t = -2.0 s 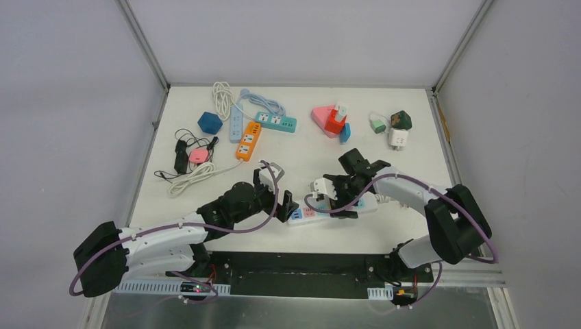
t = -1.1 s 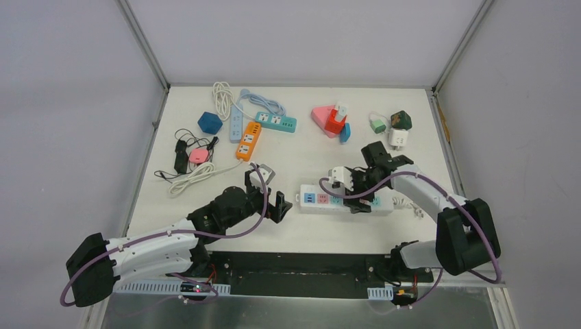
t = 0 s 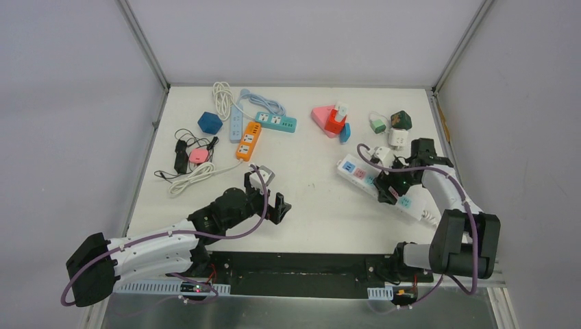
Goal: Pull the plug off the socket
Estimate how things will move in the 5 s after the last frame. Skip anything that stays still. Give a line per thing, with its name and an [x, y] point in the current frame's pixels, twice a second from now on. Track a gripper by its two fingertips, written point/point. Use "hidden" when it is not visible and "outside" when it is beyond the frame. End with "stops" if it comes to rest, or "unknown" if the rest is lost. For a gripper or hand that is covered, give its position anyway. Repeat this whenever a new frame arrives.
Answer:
white power strip with coloured sockets: [382, 188] [403, 182] [409, 181] [409, 176] stops
robot's left gripper: [272, 187]/[292, 203] [273, 187]/[292, 204] [273, 188]/[292, 204] [273, 188]/[292, 204] [275, 189]/[293, 206] [275, 190]/[294, 207] [281, 185]/[300, 200] [284, 184]/[303, 196] [283, 183]/[302, 195] [280, 171]/[301, 185] [264, 149]/[284, 160]
robot's right gripper: [380, 198]/[391, 182] [394, 189]/[409, 177] [409, 188]/[425, 177] [409, 183]/[422, 171] [404, 170]/[422, 157] [390, 161]/[408, 148] [382, 159]/[400, 150] [380, 160]/[397, 152] [378, 158]/[395, 151] [377, 154]/[392, 149] [376, 156]/[390, 152]

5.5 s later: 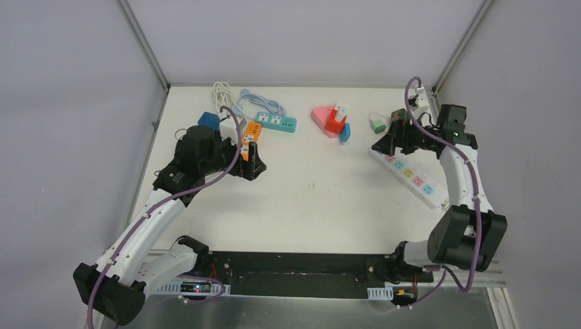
robot's left gripper: [246, 151]/[267, 163] [237, 153]/[259, 164] [235, 155]/[257, 165] [233, 155]/[255, 164] [230, 155]/[252, 160] stops
robot's right gripper: [373, 147]/[389, 142] [350, 138]/[368, 129] [344, 138]/[363, 129] [343, 144]/[361, 135] [341, 144]/[357, 135] [341, 144]/[356, 134] [342, 143]/[357, 133] [342, 142]/[359, 132] [342, 140]/[359, 133] [330, 112]/[353, 109] [328, 104]/[351, 106]

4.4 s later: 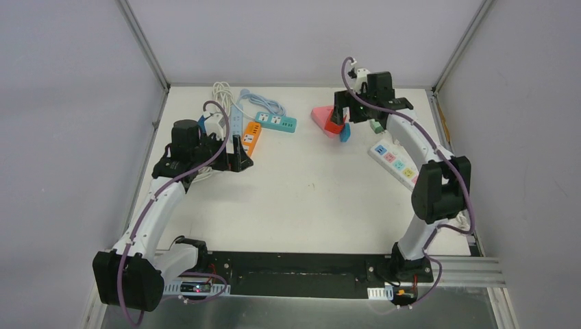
pink triangular socket: [326, 120] [326, 120] [326, 120] [326, 120] [327, 123] [328, 129] [329, 145] [330, 164] [314, 189] [310, 199] [310, 200]
red cube adapter with white plug: [336, 121] [336, 121] [336, 121] [336, 121] [337, 125] [340, 131] [343, 146] [346, 164] [331, 183] [326, 190] [325, 190]
small blue plug: [345, 133] [345, 133] [345, 133] [345, 133] [347, 136] [351, 141] [356, 153] [362, 168] [348, 177] [342, 182] [341, 183]
robot's right gripper: [332, 119]/[353, 115] [327, 103]/[351, 105] [327, 111]/[350, 115] [329, 114]/[348, 117] [331, 114]/[347, 116] [333, 120]/[348, 121] [338, 139]/[353, 138] [338, 158]/[352, 152] [328, 182]/[332, 168] [324, 198]/[325, 176] [324, 188]/[328, 165]

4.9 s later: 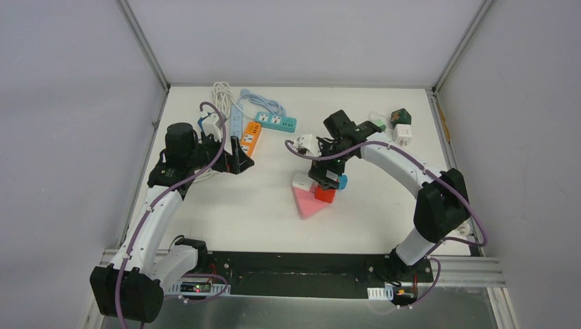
robot's left gripper: [235, 151]/[254, 158] [237, 151]/[256, 158] [244, 153]/[261, 158] [274, 172]/[290, 187] [284, 172]/[298, 190] [308, 187]/[326, 207] [317, 179]/[339, 194] [320, 182]/[338, 193] [324, 185]/[337, 196] [322, 183]/[333, 195] [321, 181]/[331, 193]
robot's right gripper: [323, 188]/[327, 165] [332, 186]/[335, 162] [334, 188]/[336, 164] [331, 185]/[334, 164] [330, 178]/[338, 163] [330, 186]/[336, 173] [330, 184]/[336, 172] [330, 183]/[337, 172] [329, 181]/[336, 171] [326, 181]/[332, 173] [326, 177]/[328, 175]

